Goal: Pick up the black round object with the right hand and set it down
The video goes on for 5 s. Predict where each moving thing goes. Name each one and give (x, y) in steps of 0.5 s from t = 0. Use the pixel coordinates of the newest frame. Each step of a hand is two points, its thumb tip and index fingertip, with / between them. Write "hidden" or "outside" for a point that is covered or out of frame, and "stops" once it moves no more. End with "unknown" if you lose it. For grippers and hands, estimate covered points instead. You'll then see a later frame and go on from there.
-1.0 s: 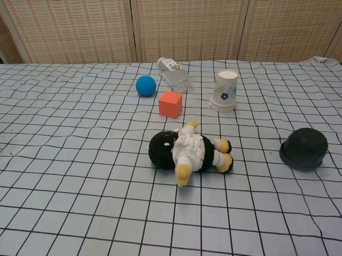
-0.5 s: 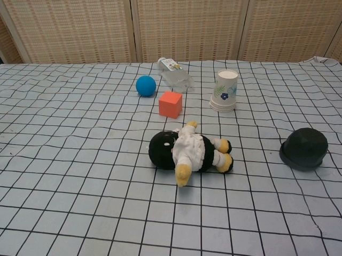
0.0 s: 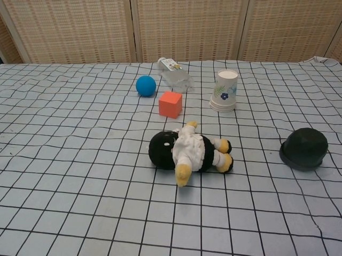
black dice cup cover: (305, 148) (305, 148) (304, 148) (302, 147) (305, 140) (308, 95) (329, 92) (334, 82) (321, 63) (324, 86) (317, 89)
black round dice tray: (301, 156) (301, 156) (300, 156) (300, 155) (301, 148) (299, 104) (324, 101) (327, 92) (312, 74) (317, 96) (310, 99)
right robot hand: outside (340, 148)/(309, 101) (324, 164)/(292, 121) (313, 170)/(285, 134) (311, 162)/(289, 126) (309, 122)/(292, 80) (329, 119)/(319, 77) (335, 110)/(322, 66) (324, 93)/(309, 46) (330, 112)/(312, 70) (323, 114)/(305, 71)

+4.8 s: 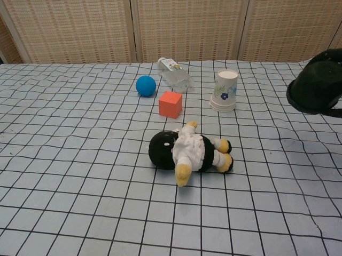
black dice cup cover: (316, 86) (319, 94) (307, 62) (306, 107) (311, 135) (313, 144) (307, 143) (305, 139) (317, 119) (338, 133) (341, 142)
black round dice tray: (309, 97) (313, 103) (299, 74) (300, 117) (307, 143) (309, 151) (304, 151) (301, 151) stops
right robot hand: (322, 111)/(304, 69) (325, 118)/(307, 76) (313, 92)/(293, 43) (312, 132)/(293, 90) (318, 156)/(298, 118) (327, 158)/(301, 116) (323, 151)/(295, 113) (316, 145)/(296, 116) (326, 126)/(310, 98) (339, 142)/(336, 109) outside

